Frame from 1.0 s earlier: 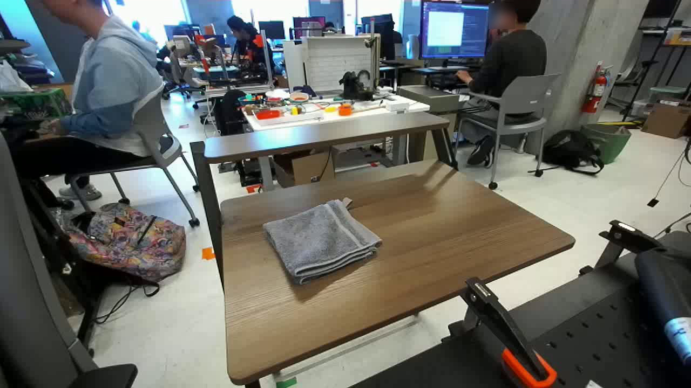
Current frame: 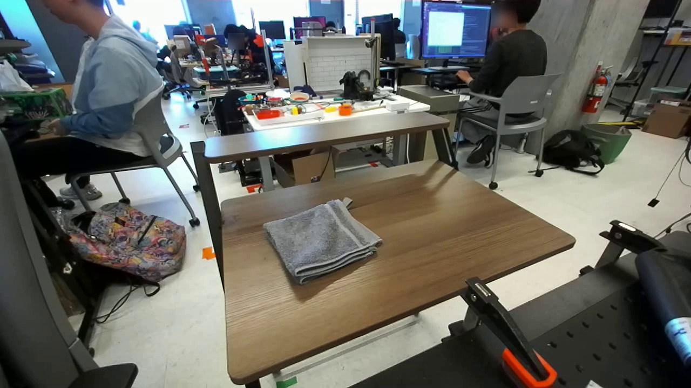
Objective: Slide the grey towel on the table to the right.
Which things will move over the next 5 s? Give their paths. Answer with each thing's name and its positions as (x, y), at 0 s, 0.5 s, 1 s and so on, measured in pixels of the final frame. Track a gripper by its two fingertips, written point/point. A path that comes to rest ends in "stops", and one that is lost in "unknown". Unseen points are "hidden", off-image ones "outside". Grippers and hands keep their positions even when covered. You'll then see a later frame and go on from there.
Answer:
grey folded towel: (321, 239) (321, 239) (321, 239) (321, 239) (321, 239) (323, 237) (326, 235) (343, 228) (389, 208) (425, 194) (430, 192)
gripper: outside (541, 52)/(463, 30) (424, 136)/(363, 119) (370, 181)/(321, 165) (345, 201)/(302, 186) (336, 211)/(296, 198) (344, 225)/(306, 215) (356, 221)/(320, 211) (400, 204)/(367, 195) (449, 188)/(419, 179) (440, 185)/(409, 176)

